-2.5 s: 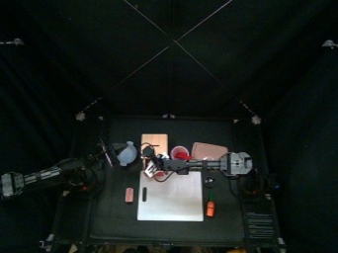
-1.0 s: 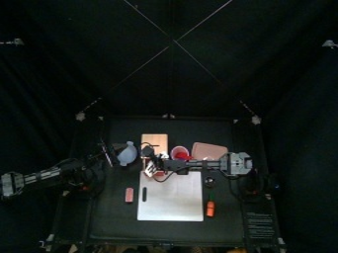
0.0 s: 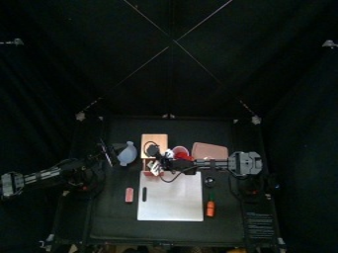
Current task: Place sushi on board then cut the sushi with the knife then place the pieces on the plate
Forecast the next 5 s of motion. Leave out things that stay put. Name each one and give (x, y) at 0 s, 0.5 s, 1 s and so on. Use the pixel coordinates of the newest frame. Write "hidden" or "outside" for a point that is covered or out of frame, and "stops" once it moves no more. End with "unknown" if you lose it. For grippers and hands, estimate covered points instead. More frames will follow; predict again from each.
robot's right gripper: (158, 160) (161, 160) (173, 164) (175, 166) (174, 174) (173, 168) (167, 166) (160, 165) (156, 162) stops

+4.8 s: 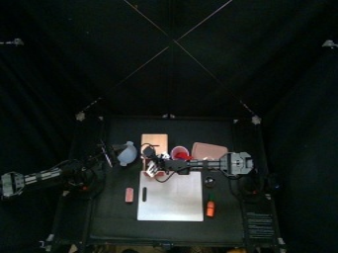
toy sushi roll: hidden hidden (152, 165) (163, 173) (171, 180) (172, 189) (172, 196) stops
robot's left gripper: (122, 148) (122, 148) (122, 148) (122, 148) (122, 146) (122, 146) (121, 146) (121, 146) (121, 145) (119, 142) (119, 142)
robot's right gripper: (155, 162) (155, 162) (154, 163) (166, 163) (179, 179) (176, 186) (174, 194) (178, 189) (200, 158) (195, 155) (199, 151)

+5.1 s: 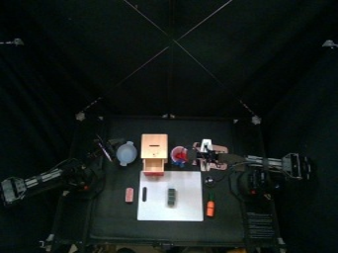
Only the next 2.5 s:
red plastic knife: (184, 156) (184, 156) (184, 156) (184, 154) (187, 149) (185, 157)
robot's left gripper: (119, 141) (119, 141) (118, 141) (119, 142) (119, 142) (128, 154)
robot's right gripper: (199, 154) (194, 163) (192, 161) (193, 155) (202, 148) (201, 159)

